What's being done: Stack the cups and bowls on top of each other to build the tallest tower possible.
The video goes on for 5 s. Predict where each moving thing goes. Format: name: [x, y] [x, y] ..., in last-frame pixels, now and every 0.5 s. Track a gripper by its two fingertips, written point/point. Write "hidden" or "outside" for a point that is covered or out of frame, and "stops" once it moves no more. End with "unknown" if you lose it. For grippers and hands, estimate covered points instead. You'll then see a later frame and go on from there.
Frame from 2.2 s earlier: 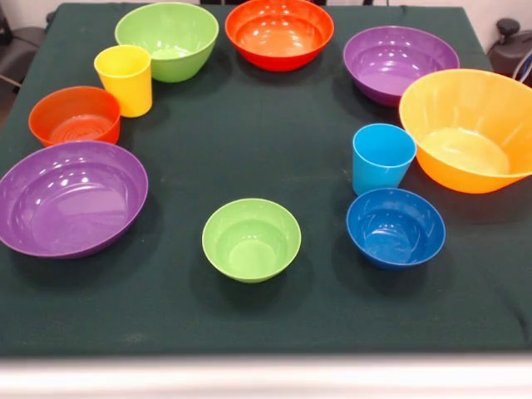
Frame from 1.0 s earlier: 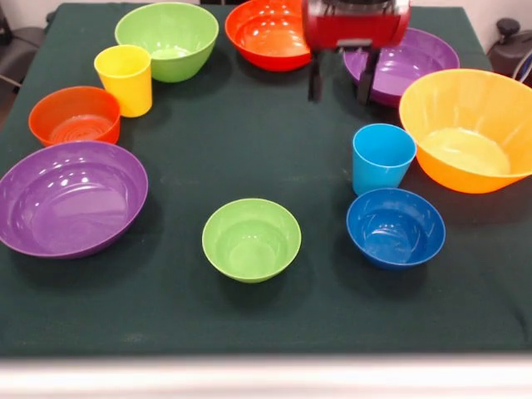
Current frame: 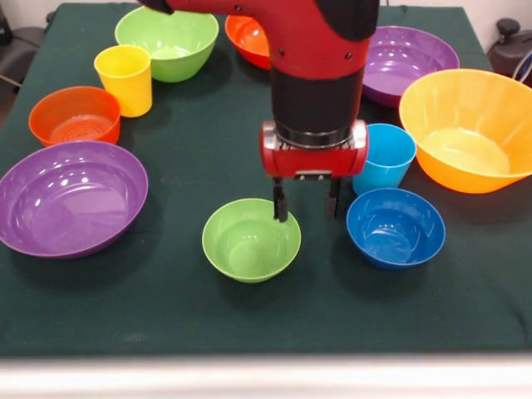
small green bowl: [251, 240] [251, 240] [253, 239] [259, 231] [260, 231] [245, 244] [237, 231] [224, 190] [209, 152] [207, 104] [213, 58]
large green bowl: [167, 42] [167, 42] [167, 42] [167, 42] [167, 42] [167, 42] [167, 42] [167, 42] [167, 42] [162, 36] [156, 28]
robot gripper: [281, 219]/[331, 218] [275, 228]/[327, 226] [274, 231]/[323, 229] [275, 235]/[320, 234] [280, 236]/[315, 237] [279, 233]/[298, 234] [267, 212]/[284, 213] [251, 171]/[267, 171] [236, 134]/[250, 136] [232, 88]/[246, 91] [237, 45]/[250, 49]

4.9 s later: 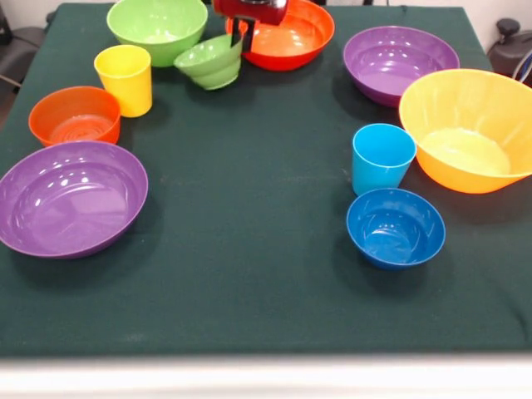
small green bowl: [210, 62] [225, 47] [225, 53] [226, 55] [237, 62] [250, 73] [256, 84] stops
wide red-orange bowl: [280, 33] [301, 24] stops
robot gripper: [234, 48]/[246, 52] [249, 37]/[262, 40] [249, 59]/[263, 61] [249, 62]/[263, 63] [250, 83]/[286, 88] [262, 95]/[299, 100] [279, 92]/[319, 96] [289, 84]/[330, 88] [298, 91]/[340, 95] [316, 112]/[360, 116] [341, 124]/[387, 129]

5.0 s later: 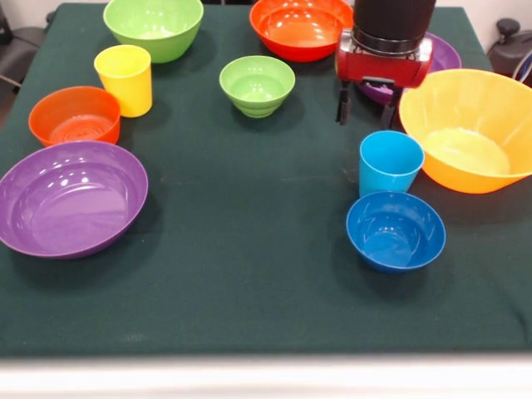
light blue cup: [390, 166] [390, 166] [390, 166] [390, 166] [390, 166] [390, 166] [390, 166] [390, 166] [393, 162] [383, 157] [360, 133]
robot gripper: [341, 124]/[387, 129] [341, 127]/[386, 131] [336, 130]/[379, 135] [330, 124]/[373, 131] [333, 119]/[378, 126] [341, 124]/[387, 130] [341, 142]/[387, 148] [340, 153]/[380, 158] [354, 162]/[375, 164] [347, 160]/[363, 161] [325, 133]/[340, 133]

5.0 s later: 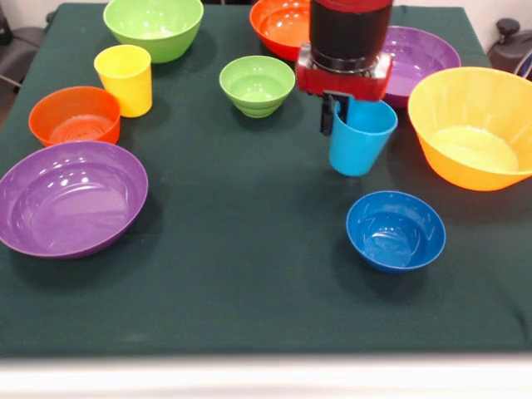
light blue cup: [362, 136] [346, 115] [346, 108] stops
robot gripper: [326, 135]/[342, 136] [313, 114]/[328, 114] [314, 106]/[329, 105] [315, 102]/[334, 102] [306, 99]/[344, 102] [315, 88]/[355, 93] [334, 70]/[376, 74] [350, 83]/[396, 87] [362, 123]/[413, 127] [365, 167]/[419, 171] [353, 192]/[409, 197]

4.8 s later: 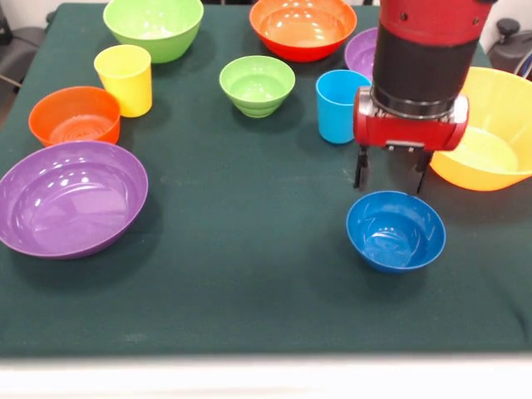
dark blue bowl: [396, 232] [396, 232] [395, 230] [380, 222] [387, 223] [399, 244] [403, 246] [395, 231] [373, 212] [327, 197] [286, 174]
robot gripper: [359, 189]/[418, 193] [340, 200]/[389, 205] [323, 205]/[369, 211] [320, 215]/[367, 220] [330, 223]/[361, 225] [342, 231]/[360, 232] [351, 226]/[367, 227] [347, 210]/[363, 211] [327, 192]/[343, 194] [286, 174]/[301, 176] [249, 147]/[263, 149]

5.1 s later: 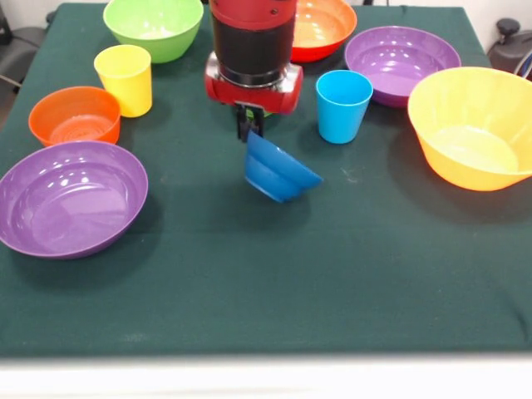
dark blue bowl: [279, 168] [267, 142] [232, 116] [215, 113] [209, 109] [211, 107] [207, 103] [210, 105] [210, 105] [204, 100] [196, 97]
robot gripper: [243, 140]/[257, 143] [229, 115]/[244, 117] [196, 85]/[211, 89] [181, 82]/[197, 88] [178, 80]/[192, 85] [179, 85]/[194, 89] [171, 92]/[195, 96] [175, 87]/[211, 92] [178, 76]/[218, 84] [180, 73]/[221, 81] [191, 69]/[231, 77]

